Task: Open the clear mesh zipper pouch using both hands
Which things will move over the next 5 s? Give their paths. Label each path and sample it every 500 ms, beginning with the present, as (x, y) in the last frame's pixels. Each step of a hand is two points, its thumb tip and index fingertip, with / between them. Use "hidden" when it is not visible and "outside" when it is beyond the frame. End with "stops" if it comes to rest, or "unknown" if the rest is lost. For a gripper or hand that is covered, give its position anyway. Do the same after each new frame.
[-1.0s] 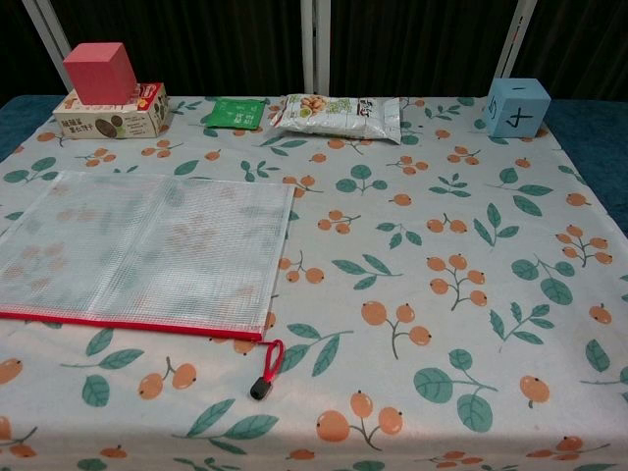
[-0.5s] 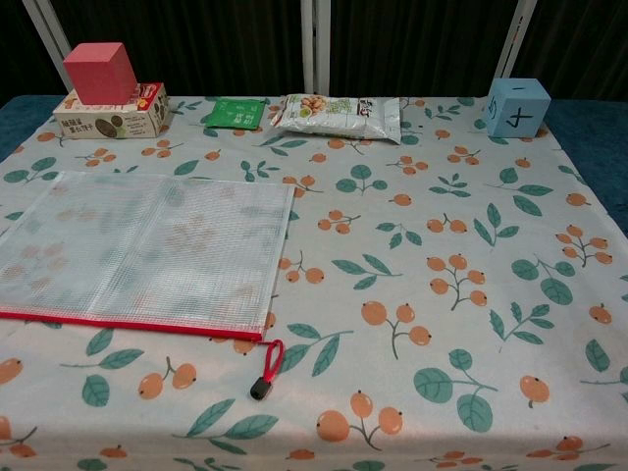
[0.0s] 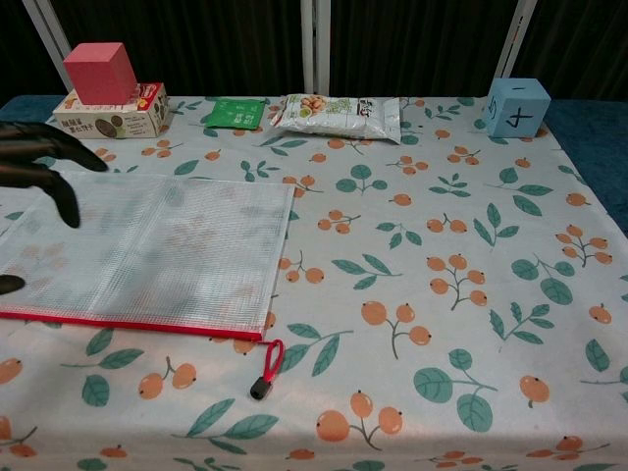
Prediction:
clear mesh pouch with red zipper: (141, 249) (141, 249) (141, 249) (141, 249) (141, 249) (138, 245) (129, 234) (116, 216) (113, 213) stops
left robot hand: (23, 283)/(76, 226) (203, 352)/(259, 312) (243, 370)/(284, 339) (263, 369)/(284, 353) (270, 366)/(279, 357) (253, 332)/(255, 323) (216, 251)/(211, 242) (173, 158)/(164, 150) (164, 144)/(153, 137) (155, 139)/(145, 132) (143, 134)/(134, 127)
right robot hand: outside outside outside outside outside outside (605, 170)/(530, 10) (406, 152)/(307, 50) (232, 192)/(155, 102) (198, 192)/(151, 122) (175, 180)/(160, 147)

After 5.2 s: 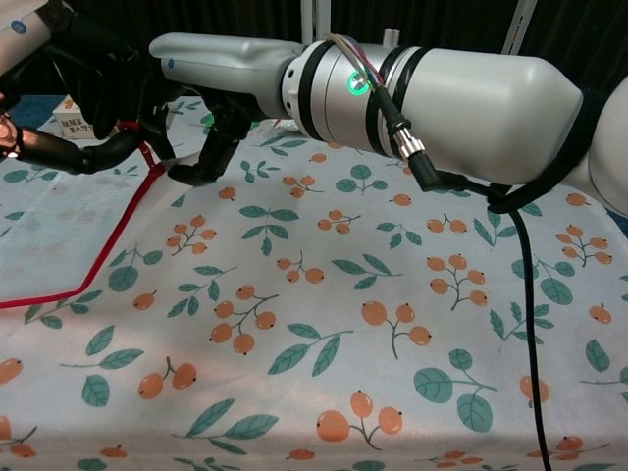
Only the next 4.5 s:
clear mesh pouch with red zipper: (108, 209) (114, 180) (147, 150) (188, 116) (260, 100) (303, 116) (321, 177) (330, 207) (339, 237) (348, 268)
left robot hand: (138, 132)/(129, 125) (118, 133)/(102, 127) (104, 181)/(90, 172) (95, 231)/(81, 222) (103, 266)/(95, 256) (100, 262)/(99, 240) (97, 254)/(120, 171) outside outside outside
right robot hand: (169, 172)/(168, 158) (167, 117)/(172, 99) (181, 63)/(186, 52) (206, 1)/(212, 0) outside outside (381, 67)/(383, 50) outside outside outside

